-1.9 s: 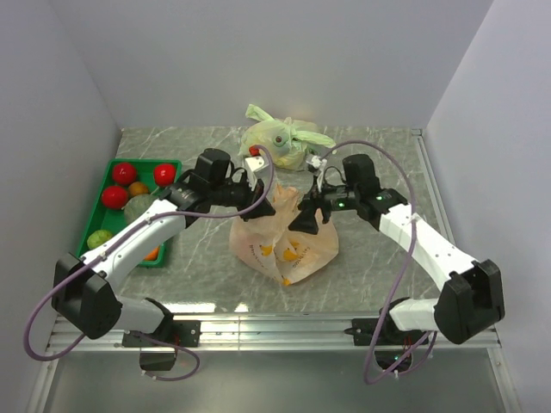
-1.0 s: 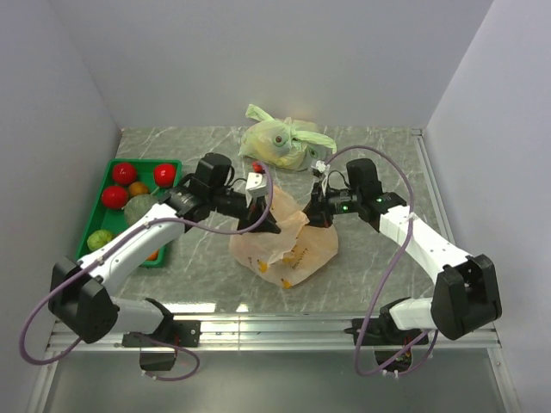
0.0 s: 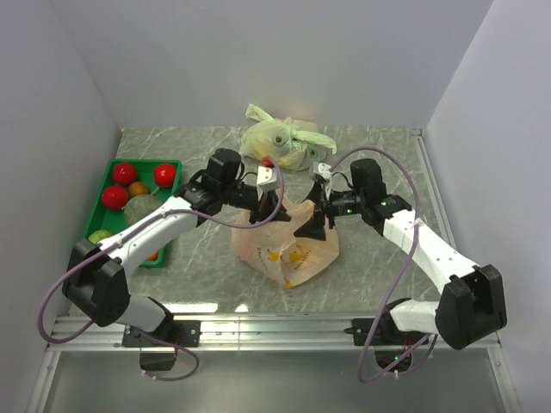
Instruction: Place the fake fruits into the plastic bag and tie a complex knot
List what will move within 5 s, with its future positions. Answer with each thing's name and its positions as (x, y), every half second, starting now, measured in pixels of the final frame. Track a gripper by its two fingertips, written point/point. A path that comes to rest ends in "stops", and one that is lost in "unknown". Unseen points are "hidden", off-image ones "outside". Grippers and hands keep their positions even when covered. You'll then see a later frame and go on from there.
robot's left gripper: (291, 219)/(291, 219) (290, 227)/(290, 227) (288, 221)/(288, 230) (256, 164)/(262, 185) (265, 184)/(263, 204) (268, 201)/(266, 209) (268, 199)/(268, 199) (285, 246)/(285, 246) (285, 218)/(285, 218) (282, 231)/(282, 231) (280, 231)/(280, 231)
robot's right gripper: (293, 233)/(295, 212) (290, 232)/(294, 213) (289, 227)/(289, 227) (290, 230)/(290, 230) (290, 233)/(290, 233) (290, 232)/(290, 232) (287, 223)/(287, 223) (283, 223)/(283, 223) (281, 228)/(281, 228) (279, 233)/(280, 235) (308, 224)/(312, 222)

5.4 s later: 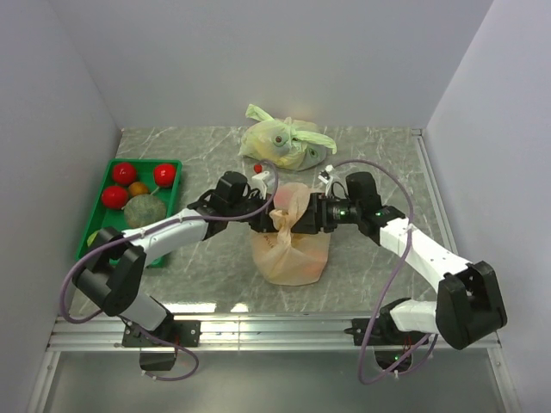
robot's left gripper: (287, 229)/(287, 229) (294, 226)/(294, 226) (294, 227)/(294, 227) (296, 226)/(296, 226) (290, 226)/(290, 226) (291, 229)/(291, 229) (299, 231)/(299, 231) (303, 233)/(303, 233) (301, 243)/(301, 243) stops
robot's right gripper: (291, 229)/(300, 228) (283, 231)/(287, 231) (303, 223)/(308, 222) (292, 222)/(298, 223) (294, 229)/(299, 228) (292, 231)/(296, 231) (282, 229)/(288, 229) (279, 227)/(284, 228) (283, 235)/(290, 234) (297, 238)/(300, 238) (292, 224)/(293, 225)

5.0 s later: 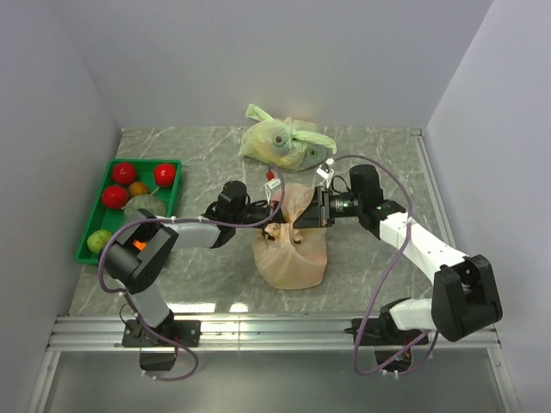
robot's left gripper: (301, 242)/(301, 242) (299, 246)/(299, 246) (298, 241)/(298, 241) (303, 236)/(303, 236) (303, 234)/(303, 234) (304, 235)/(304, 235) (294, 235)/(295, 236) (275, 223)/(278, 230) (265, 230)/(267, 248) (279, 234)/(280, 237) (261, 222)/(261, 222)
robot's right gripper: (292, 224)/(293, 224) (288, 229)/(288, 229) (285, 225)/(288, 226) (302, 237)/(303, 237) (298, 233)/(300, 234) (297, 230)/(298, 230) (301, 232)/(301, 232) (301, 231)/(301, 231) (302, 232)/(302, 232) (301, 232)/(301, 232) (315, 232)/(315, 232)

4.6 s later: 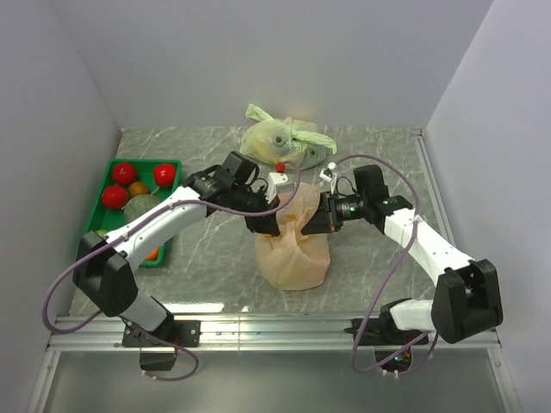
orange plastic bag with fruits: (294, 238) (294, 233) (298, 235) (299, 238) (299, 239) (298, 239) (297, 240) (296, 237) (295, 216) (297, 202) (297, 195)
robot's left gripper: (279, 233)/(279, 233) (260, 220)/(260, 220) (243, 218)/(243, 218) (235, 225)/(235, 225) (231, 208)/(242, 228) (230, 203)/(236, 231) (246, 212)/(248, 240) (250, 225)/(250, 225) (238, 199)/(238, 199) (239, 220)/(239, 220) (244, 177)/(244, 177)
robot's right gripper: (302, 232)/(302, 232) (321, 231)/(321, 231) (343, 227)/(343, 227) (347, 237)/(347, 237) (350, 241)/(360, 232) (334, 243)/(341, 229) (334, 250)/(334, 248) (337, 238)/(337, 238) (340, 202)/(340, 202) (338, 226)/(338, 226) (343, 187)/(343, 187)

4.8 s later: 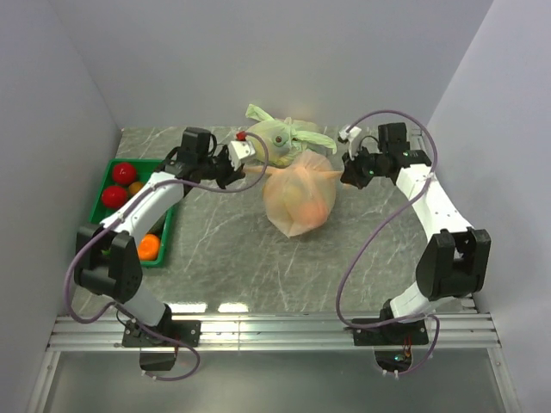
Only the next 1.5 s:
robot's left gripper: (243, 176)/(243, 176) (223, 177)/(235, 192) (190, 144)/(218, 157) (184, 205)/(212, 211)
robot's right gripper: (344, 181)/(344, 181) (348, 206)/(362, 197) (357, 183)/(382, 175) (347, 215)/(370, 212)

